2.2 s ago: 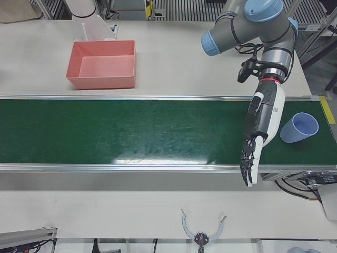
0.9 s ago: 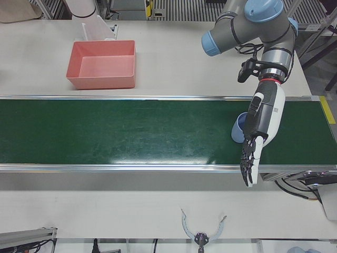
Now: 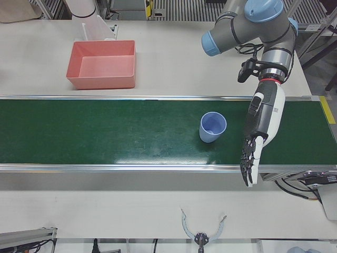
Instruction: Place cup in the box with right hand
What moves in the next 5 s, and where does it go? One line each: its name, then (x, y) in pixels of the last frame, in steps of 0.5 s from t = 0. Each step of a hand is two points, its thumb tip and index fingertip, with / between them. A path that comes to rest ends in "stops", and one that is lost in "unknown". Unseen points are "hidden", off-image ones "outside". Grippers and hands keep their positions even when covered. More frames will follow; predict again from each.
blue plastic cup: (212, 127) (192, 127) (172, 127) (151, 127) (130, 127) (110, 126) (89, 126) (68, 126) (48, 126) (27, 126) (13, 127)

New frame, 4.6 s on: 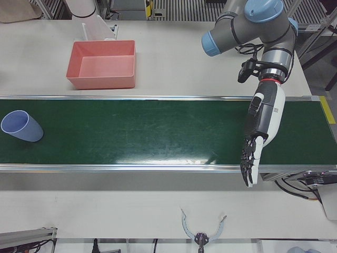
blue plastic cup: (22, 126) (9, 127) (0, 129) hidden hidden hidden hidden hidden hidden hidden hidden

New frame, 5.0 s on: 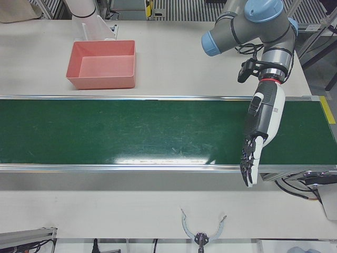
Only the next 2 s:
blue plastic cup: hidden hidden (71, 42) (82, 47) (106, 58)
left robot hand: outside outside (74, 28)/(79, 54) (70, 25)/(79, 53) (62, 19)/(80, 53)

